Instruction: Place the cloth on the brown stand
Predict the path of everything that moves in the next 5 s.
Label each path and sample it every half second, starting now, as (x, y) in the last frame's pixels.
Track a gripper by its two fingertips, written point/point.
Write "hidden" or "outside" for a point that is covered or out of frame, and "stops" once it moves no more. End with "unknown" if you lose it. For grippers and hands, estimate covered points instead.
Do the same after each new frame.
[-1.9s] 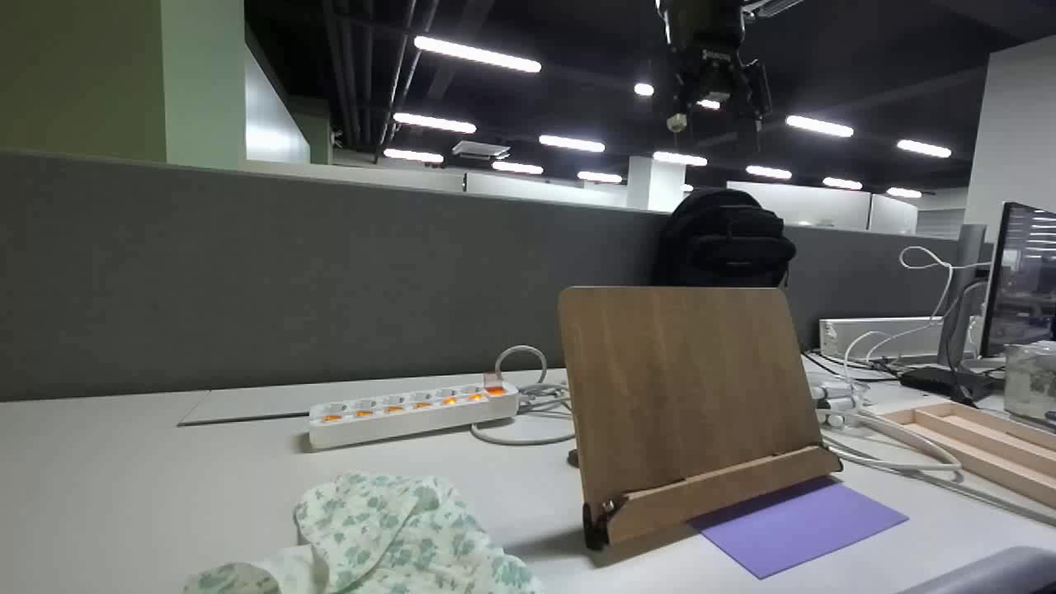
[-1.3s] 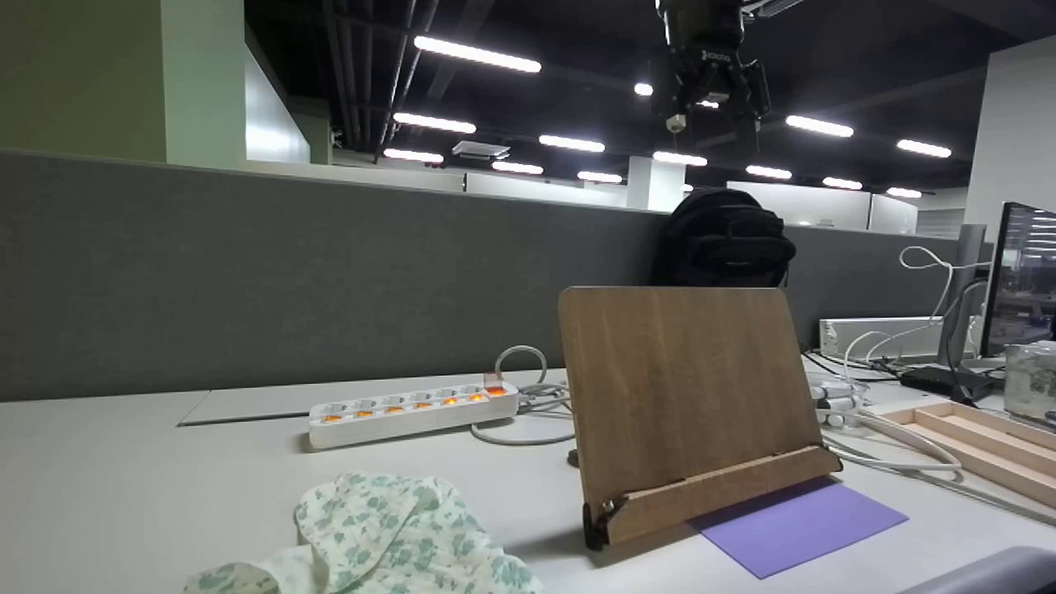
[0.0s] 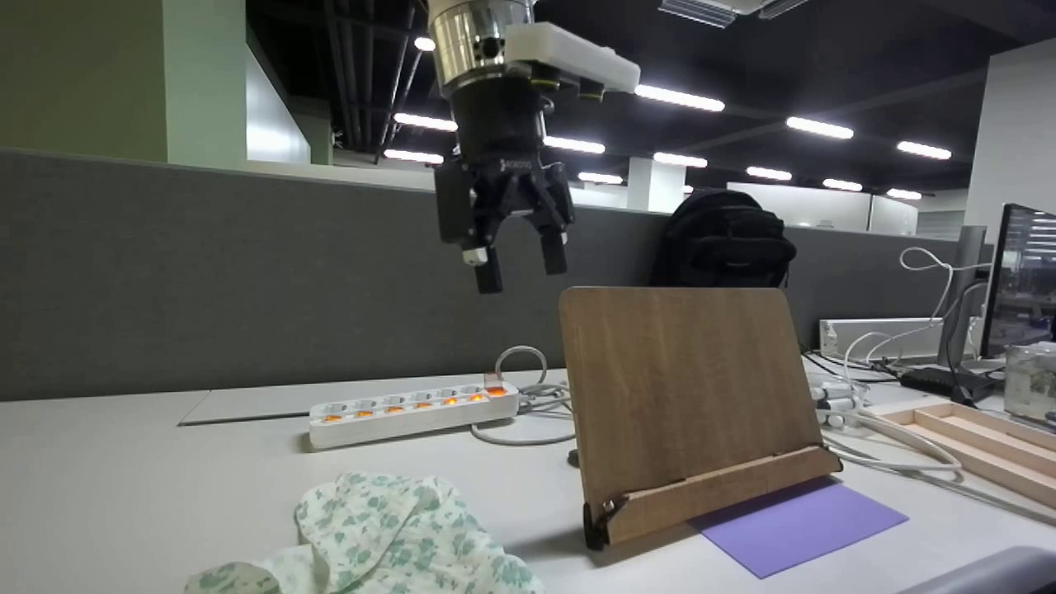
white cloth with green floral print: (386, 548) (386, 548) (386, 548) (386, 548) (386, 548) (386, 548) (386, 548) (385, 548) (383, 549) (377, 519) (383, 422)
gripper: (553, 271)/(494, 288) (535, 361)/(469, 395) (533, 382)/(468, 421) (522, 453)/(455, 506) (527, 492)/(463, 555) (526, 514)/(458, 583) (525, 516)/(456, 585) (500, 558)/outside (477, 568)/(464, 580) (427, 496)/(425, 497) (370, 288)/(369, 288)

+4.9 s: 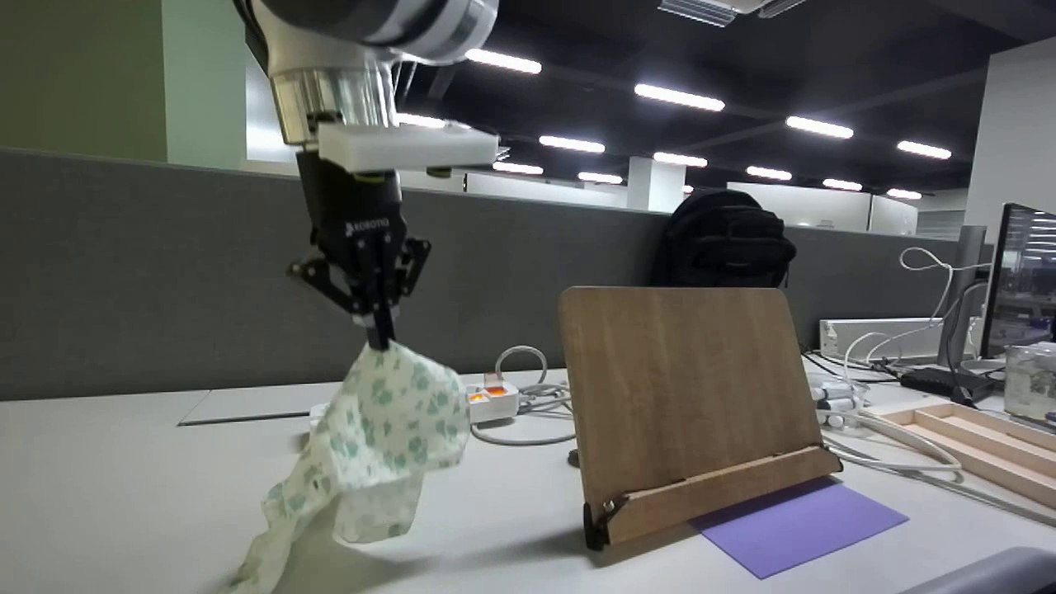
white cloth with green floral print: (368, 452) (423, 340) (478, 227) (522, 148) (538, 200) (620, 215) (645, 243) (670, 271) (682, 294) (682, 317) (668, 338)
gripper: (380, 346)/(379, 346) (396, 137)/(395, 137) (483, 13)/(482, 13) (526, 58)/(525, 58) (546, 110)/(546, 109) (627, 128)/(627, 127) (672, 157)/(671, 157) (701, 197)/(700, 197) (720, 230)/(719, 230) (747, 271)/(746, 271) (765, 303)/(753, 304)

